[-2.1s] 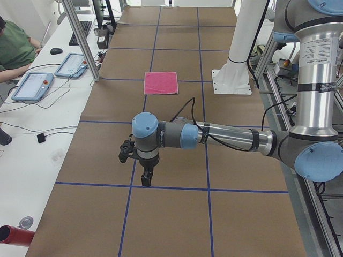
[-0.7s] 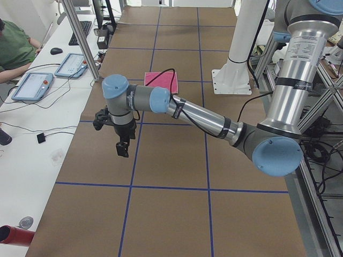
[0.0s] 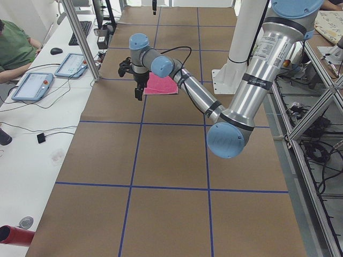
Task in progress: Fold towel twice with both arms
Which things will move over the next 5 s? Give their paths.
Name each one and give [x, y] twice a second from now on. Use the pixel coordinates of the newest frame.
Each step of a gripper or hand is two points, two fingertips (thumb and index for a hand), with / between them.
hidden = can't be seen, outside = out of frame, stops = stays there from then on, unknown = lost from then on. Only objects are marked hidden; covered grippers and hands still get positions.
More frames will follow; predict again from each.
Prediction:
robot's left gripper: [139, 100]/[144, 88] [154, 92]/[154, 80] [162, 93]/[161, 81] [166, 93]/[164, 81] [169, 93]/[167, 82] [174, 94]/[171, 83] [176, 93]/[173, 83] [176, 92]/[174, 84] [177, 92]/[174, 84] [176, 91]/[175, 84] [176, 89]/[175, 86]
robot's right gripper: [156, 12]/[156, 8] [155, 18]/[156, 15] [156, 25]/[157, 23] [157, 28]/[158, 26] stops

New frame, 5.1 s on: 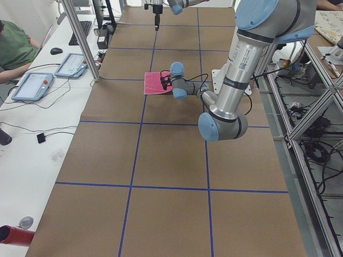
robot's right gripper: [157, 29]/[158, 27] [159, 35]/[160, 33] [162, 48]/[164, 45] [164, 53]/[167, 50] [165, 60]/[168, 57] [168, 65]/[172, 62] [172, 69]/[176, 66] [173, 71]/[178, 68] [174, 72]/[178, 69] stops

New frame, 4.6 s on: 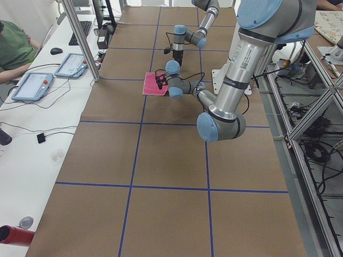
pink and grey towel: [159, 84] [159, 84] [159, 84] [159, 84] [158, 83] [156, 82] [154, 82] [152, 82] stops
person's hand: outside outside outside outside outside outside outside outside outside [34, 46]/[32, 48] [30, 36]/[28, 39]
robot's left gripper: [171, 86]/[171, 86] [171, 86]/[171, 86] [171, 86]/[171, 86] [171, 86]/[171, 86] [170, 86]/[170, 86] [163, 84]/[163, 84] [156, 85]/[156, 85] [154, 85]/[154, 85] [152, 84]/[151, 84] [149, 84]/[149, 84] [148, 86]/[148, 86]
robot's right gripper: [175, 73]/[178, 71] [175, 74]/[178, 71] [175, 74]/[178, 72] [176, 73]/[177, 73] [175, 72]/[175, 72] [170, 69]/[170, 69] [164, 70]/[164, 70] [158, 69]/[158, 69] [154, 69]/[154, 69] [152, 68]/[152, 68] [151, 69]/[151, 69]

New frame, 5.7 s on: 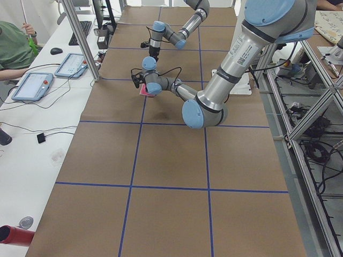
pink and grey towel: [150, 83] [149, 83] [149, 84] [148, 84] [148, 85] [148, 85] [149, 84] [149, 84] [155, 83] [161, 83] [171, 86]
robot's left gripper: [148, 86]/[148, 86] [148, 85]/[146, 82] [149, 88]/[143, 77] [142, 87]/[136, 76] [139, 87]/[133, 77] [139, 87]/[133, 77] [139, 87]/[133, 76] [139, 87]/[133, 76] [139, 88]/[133, 77] [139, 89]/[133, 78] [140, 93]/[134, 83]
robot's right gripper: [151, 69]/[151, 69] [149, 69]/[152, 68] [146, 67]/[153, 65] [146, 67]/[153, 65] [150, 68]/[157, 65] [155, 72]/[162, 68] [156, 72]/[161, 70] [157, 72]/[159, 71] [162, 68]/[162, 68] [173, 69]/[173, 69] [186, 80]/[186, 79]

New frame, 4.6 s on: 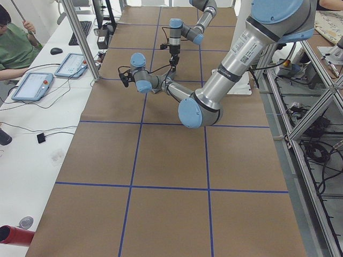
pink and grey towel: [162, 82] [173, 87] [177, 89] stops
person's hand: [25, 21]/[24, 24] [22, 18]/[21, 21] [23, 18]/[22, 21] [25, 20]/[24, 23] [26, 22]/[25, 25] [27, 23]/[26, 26] [28, 25]/[27, 28] stops
robot's left gripper: [139, 90]/[133, 79] [140, 94]/[134, 83] [140, 96]/[134, 85] [140, 96]/[134, 85] [139, 96]/[134, 85] [139, 107]/[134, 94] [140, 111]/[136, 98] stops
robot's right gripper: [176, 70]/[176, 70] [187, 81]/[187, 81] [186, 87]/[187, 86] [181, 85]/[185, 81] [172, 82]/[176, 79] [167, 82]/[171, 79] [162, 81]/[166, 77] [159, 83]/[163, 80] [158, 84]/[163, 80] [157, 83]/[161, 80] [153, 80]/[157, 77]

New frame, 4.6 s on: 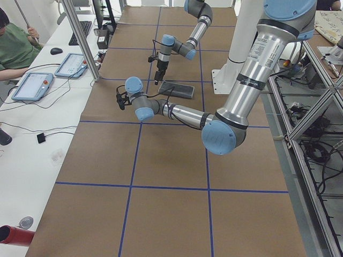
robot's left gripper: [141, 111]/[137, 98] [141, 110]/[137, 97] [153, 97]/[147, 84] [179, 91]/[173, 79] [190, 94]/[185, 83] [192, 98]/[187, 87] [192, 98]/[188, 88] [192, 97]/[189, 89] stops
robot's right gripper: [156, 83]/[161, 79] [151, 79]/[156, 75] [142, 64]/[147, 62] [138, 52]/[143, 50] stops

